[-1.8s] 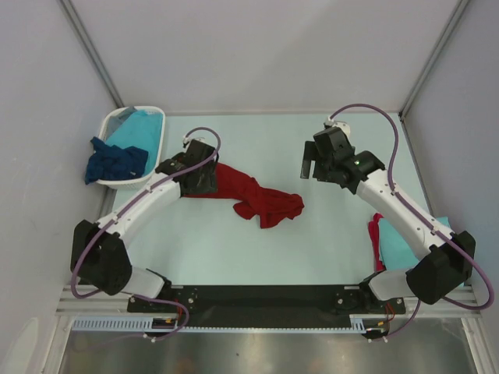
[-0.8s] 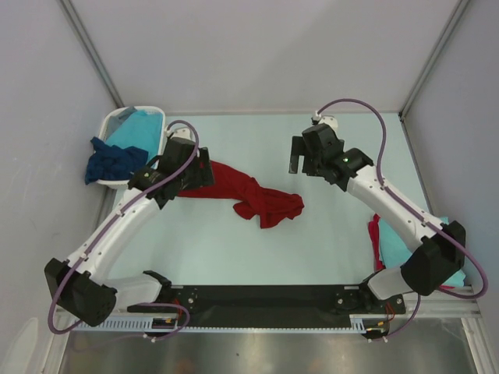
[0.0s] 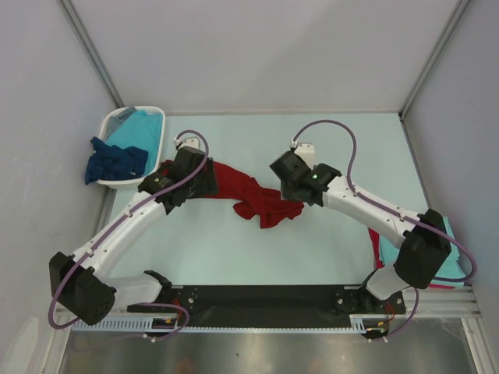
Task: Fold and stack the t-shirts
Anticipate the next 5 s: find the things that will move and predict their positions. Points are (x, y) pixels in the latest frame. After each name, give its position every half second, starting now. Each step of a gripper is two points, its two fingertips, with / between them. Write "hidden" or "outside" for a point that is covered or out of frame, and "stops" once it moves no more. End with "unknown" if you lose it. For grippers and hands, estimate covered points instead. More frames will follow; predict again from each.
dark red t-shirt: (229, 185) (229, 185) (229, 185) (229, 185) (229, 185) (229, 185) (229, 185) (229, 185) (235, 182) (254, 176) (284, 181)
robot's left gripper: (194, 189)/(215, 186) (195, 193)/(215, 190) (195, 198)/(214, 195) (195, 203)/(214, 199) (194, 205)/(213, 201) (193, 204)/(212, 199) (191, 206)/(210, 201) (189, 208)/(208, 204) (189, 208)/(208, 204) (186, 206)/(205, 201) (181, 189)/(199, 183)
robot's right gripper: (289, 193)/(303, 194) (286, 206)/(301, 206) (263, 225)/(280, 221) (254, 226)/(269, 222) (255, 224)/(266, 220) (265, 221)/(273, 219) (264, 224)/(268, 223) (267, 221)/(267, 221) (285, 164)/(285, 164) (307, 134)/(307, 134) (332, 128)/(332, 128)

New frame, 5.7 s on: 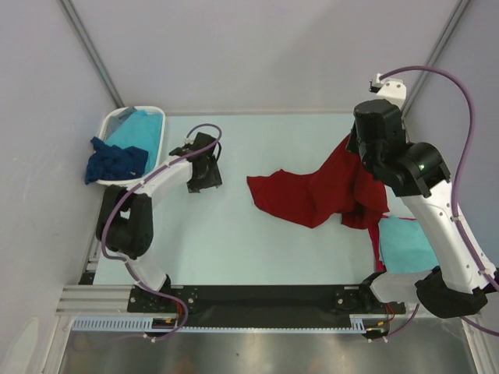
dark red t-shirt: (329, 190) (321, 193) (320, 194) (319, 195) (295, 185) (255, 166) (260, 163) (263, 164) (270, 157) stops
robot's left gripper: (200, 191)/(216, 187) (238, 192)/(255, 191) (253, 199)/(264, 200) (258, 202)/(258, 202) (237, 162)/(237, 162) (171, 133)/(171, 133) (137, 135)/(137, 135) (136, 135)/(136, 135) (127, 125)/(127, 125) (149, 106)/(149, 106) (183, 125)/(183, 125)
robot's right gripper: (359, 132)/(359, 132) (345, 143)/(345, 143) (341, 147)/(341, 147) (341, 150)/(341, 150) (341, 137)/(341, 137) (339, 125)/(339, 125) (362, 117)/(362, 117) (365, 112)/(365, 112) (400, 88)/(400, 88) (380, 82)/(380, 82) (353, 97)/(353, 97)

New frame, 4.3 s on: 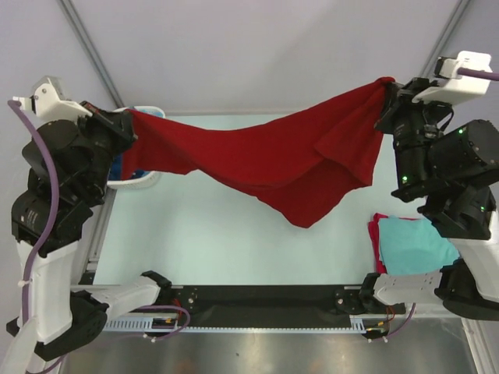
dark red t-shirt: (273, 151) (276, 154) (264, 160) (258, 168) (254, 205) (246, 207) (246, 200) (266, 197) (273, 190) (273, 186) (277, 183)
robot's left gripper: (131, 111)/(131, 111) (182, 119)/(182, 119) (180, 129)/(180, 129) (158, 142)/(158, 142) (151, 189)/(151, 189) (130, 184)/(130, 184) (138, 177)/(138, 177) (162, 173)/(162, 173) (183, 166)/(183, 166) (191, 158)/(191, 158) (198, 141)/(198, 141)
robot's right gripper: (390, 81)/(390, 81) (357, 92)/(357, 92) (332, 109)/(332, 109) (339, 111)/(339, 111) (343, 153)/(343, 153) (331, 154)/(331, 154) (343, 151)/(343, 151) (364, 148)/(364, 148) (370, 123)/(370, 123) (339, 130)/(339, 130) (327, 116)/(327, 116)

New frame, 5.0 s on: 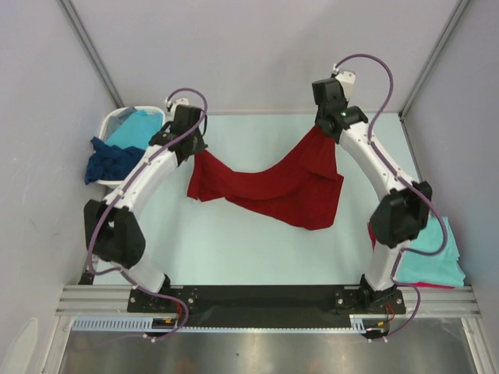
robot's left gripper: (196, 146)/(196, 146) (208, 119)/(208, 119) (204, 129)/(214, 126) (193, 136)/(210, 130) (192, 188)/(207, 185) (200, 184)/(211, 181) (201, 172)/(212, 169) (200, 177)/(210, 174) (206, 174)/(206, 174) stops
robot's right gripper: (330, 118)/(330, 118) (328, 115)/(328, 115) (328, 123)/(336, 127) (319, 123)/(340, 129) (311, 182)/(332, 183) (308, 183)/(329, 183) (310, 182)/(331, 182) (311, 182)/(332, 182) (310, 184)/(331, 184) (308, 224)/(327, 225) (302, 232)/(320, 232)

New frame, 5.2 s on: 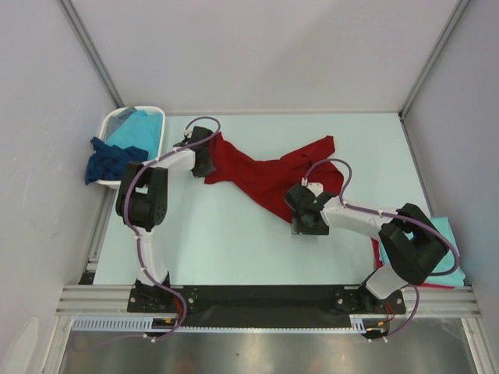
dark red t-shirt: (277, 180) (277, 180) (276, 178) (273, 176) (260, 172) (253, 158) (255, 153) (262, 156) (257, 157) (254, 168) (255, 171)
robot's left gripper: (207, 175)/(207, 175) (206, 178)/(206, 178) (205, 178)/(205, 178) (204, 180)/(204, 180) (198, 164)/(198, 164) (171, 126)/(171, 126) (155, 105)/(155, 105) (164, 82)/(164, 82) (135, 92)/(135, 92) (129, 98)/(129, 98) (141, 113)/(141, 113)
robot's right gripper: (300, 232)/(317, 232) (300, 225)/(318, 226) (308, 220)/(314, 221) (311, 219)/(311, 219) (318, 180)/(318, 180) (344, 133)/(344, 133) (358, 114)/(358, 114) (364, 88)/(364, 88) (383, 97)/(383, 97) (381, 111)/(381, 111) (389, 114)/(389, 114)

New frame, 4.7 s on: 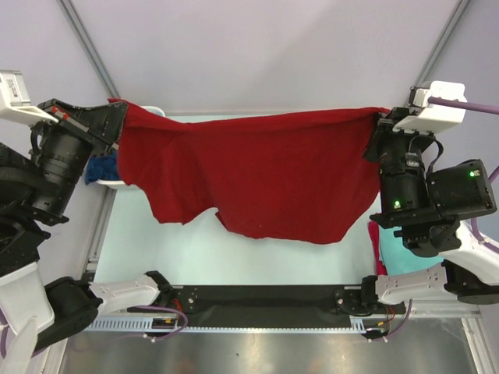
dark red t-shirt: (251, 173) (259, 169) (266, 165) (271, 162) (268, 160) (253, 155) (259, 156) (264, 157) (267, 160) (268, 163) (268, 169)
robot's left gripper: (127, 100)/(127, 100) (137, 109)/(137, 109) (148, 104)/(148, 104) (170, 80)/(170, 80) (143, 79)/(143, 79) (115, 65)/(115, 65) (155, 77)/(155, 77) (175, 91)/(175, 91) (189, 93)/(189, 93) (197, 99)/(197, 99) (201, 108)/(201, 108)
robot's right gripper: (381, 111)/(381, 111) (391, 114)/(391, 114) (391, 105)/(391, 105) (398, 99)/(398, 99) (406, 96)/(406, 96) (379, 82)/(379, 82) (360, 88)/(360, 88) (344, 92)/(344, 92) (336, 97)/(336, 97) (333, 105)/(333, 105) (332, 118)/(332, 118)

